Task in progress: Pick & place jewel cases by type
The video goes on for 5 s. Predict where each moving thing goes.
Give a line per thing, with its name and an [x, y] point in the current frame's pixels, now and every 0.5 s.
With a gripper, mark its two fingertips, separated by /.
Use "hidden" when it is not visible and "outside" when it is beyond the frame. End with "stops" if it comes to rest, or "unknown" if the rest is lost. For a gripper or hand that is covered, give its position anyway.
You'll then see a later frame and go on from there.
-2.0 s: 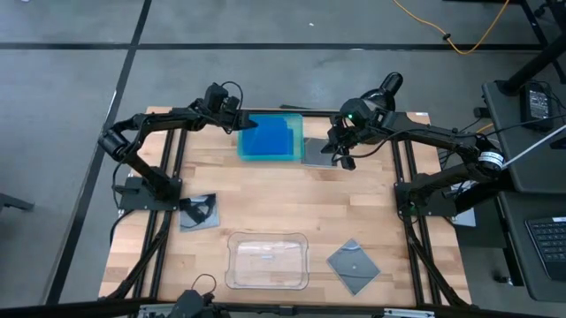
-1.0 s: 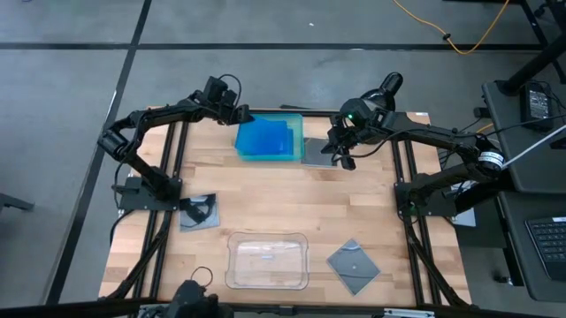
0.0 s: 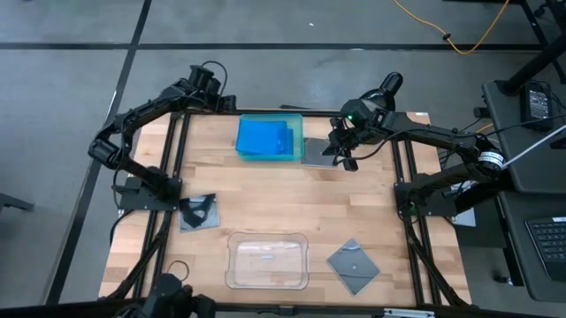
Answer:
dark gray jewel case: [320, 152] [320, 152] [320, 152] [320, 152] [320, 152] [318, 155] [314, 171] [310, 187] [306, 197] stops
robot's left gripper: [230, 109]/[236, 109] [225, 125]/[229, 127] [232, 137]/[232, 137] [241, 145]/[241, 145] [244, 135]/[244, 135] [239, 135]/[239, 135] [238, 138]/[238, 139] [238, 141]/[238, 141] [241, 142]/[241, 142] [242, 148]/[242, 148] [254, 174]/[257, 178]
robot's right gripper: [324, 155]/[324, 155] [324, 155]/[324, 155] [324, 155]/[324, 155] [325, 156]/[325, 155] [327, 158]/[327, 157] [314, 156]/[314, 156] [314, 165]/[314, 165] [310, 195]/[310, 195] [302, 207]/[302, 207] [306, 197]/[306, 197] [331, 201]/[331, 201]

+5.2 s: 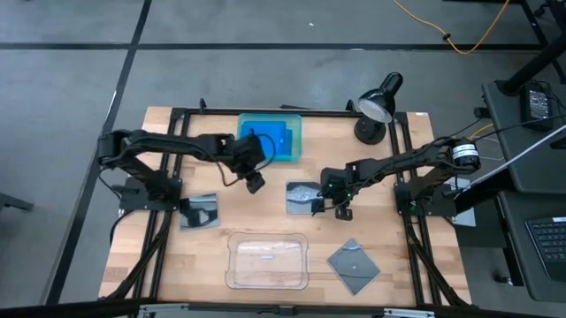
dark gray jewel case: [304, 198] [304, 198] [305, 198] [308, 198] [310, 198] [312, 194] [312, 192] [313, 190] [312, 190] [309, 192] [305, 193]
robot's left gripper: [260, 181]/[263, 185] [281, 190]/[285, 193] [280, 197]/[288, 201] [288, 201]/[296, 203] [293, 199]/[300, 201] [295, 195]/[301, 198] [298, 190]/[304, 193] [301, 188]/[307, 191] [304, 186]/[309, 189] [286, 187]/[292, 189] [281, 188]/[288, 190]

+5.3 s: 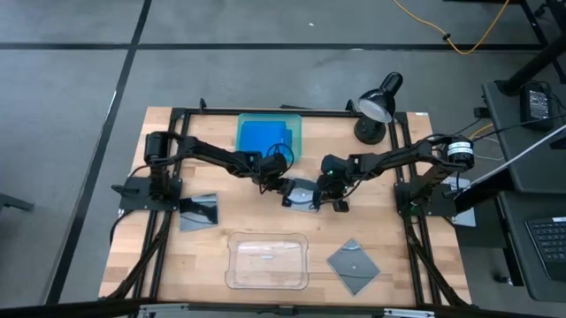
robot's left gripper: [283, 190]/[289, 192] [288, 189]/[294, 190] [295, 178]/[300, 180] [273, 183]/[279, 186] [281, 189]/[285, 190] [289, 186]/[292, 187] [297, 181]/[300, 182] [284, 184]/[287, 185] [281, 188]/[283, 189] [283, 187]/[285, 188] [292, 182]/[293, 182]

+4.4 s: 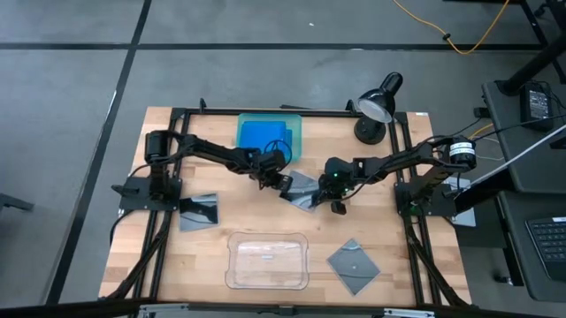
dark gray jewel case: [302, 191] [303, 188] [308, 187] [310, 186] [308, 185] [306, 185] [307, 181] [304, 171] [289, 163] [267, 168] [250, 171]
robot's left gripper: [283, 188]/[285, 189] [287, 184]/[289, 184] [297, 182]/[298, 182] [297, 179]/[301, 181] [299, 178]/[305, 180] [298, 184]/[304, 185] [299, 179]/[300, 180] [298, 166]/[298, 167] [271, 165]/[271, 166] [244, 187]/[244, 189] [232, 180]/[232, 181]
robot's right gripper: [323, 202]/[323, 202] [323, 202]/[323, 202] [323, 202]/[323, 201] [323, 202]/[323, 201] [323, 202]/[323, 201] [323, 202]/[323, 202] [323, 201]/[323, 201] [325, 194]/[325, 194] [320, 177]/[320, 177] [326, 171]/[326, 171] [326, 173]/[326, 172]

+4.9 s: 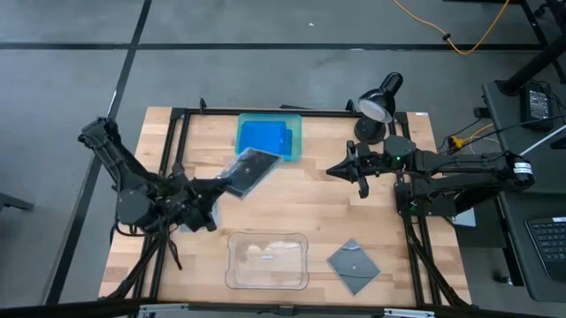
dark gray jewel case: [249, 172] [258, 166] [266, 174] [272, 186] [273, 214] [273, 241] [274, 257] [276, 264] [272, 266] [272, 260] [272, 259]
robot's left gripper: [229, 180]/[230, 181] [243, 176]/[244, 177] [245, 160]/[246, 162] [254, 187]/[254, 187] [253, 211]/[253, 212] [254, 246]/[254, 246] [261, 264]/[262, 265] [263, 265]/[263, 265] [263, 271]/[265, 272] [261, 266]/[264, 267] [265, 264]/[267, 264]
robot's right gripper: [326, 173]/[326, 172] [326, 172]/[326, 172] [326, 172]/[326, 172] [328, 180]/[328, 179] [329, 183]/[329, 183] [330, 185]/[330, 185] [333, 191]/[333, 190] [333, 192]/[333, 192] [335, 196]/[335, 195] [339, 202]/[339, 201] [343, 207]/[342, 206]

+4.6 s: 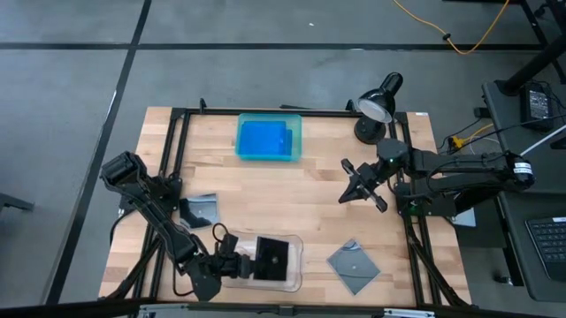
dark gray jewel case: [272, 259] [272, 259] [273, 259] [272, 260] [265, 261] [259, 266] [254, 264] stops
dark gray jewel case: [199, 212] [199, 212] [199, 212] [199, 212] [199, 212] [199, 212] [199, 212] [199, 212] [199, 212] [199, 212] [217, 202]
robot's left gripper: [262, 264]/[264, 265] [266, 264]/[268, 264] [267, 267]/[270, 267] [267, 259]/[272, 259] [260, 263]/[266, 264] [248, 266]/[255, 267] [230, 260]/[237, 261] [212, 242]/[219, 243] [189, 203]/[195, 206] [197, 207]/[197, 207] [212, 208]/[212, 208]
robot's right gripper: [339, 202]/[339, 202] [343, 207]/[342, 206] [344, 209]/[344, 208] [346, 210]/[345, 210] [348, 212]/[347, 212] [348, 212]/[348, 212] [351, 215]/[351, 214] [349, 213]/[349, 213] [331, 187]/[331, 187] [329, 177]/[329, 177] [329, 171]/[329, 170]

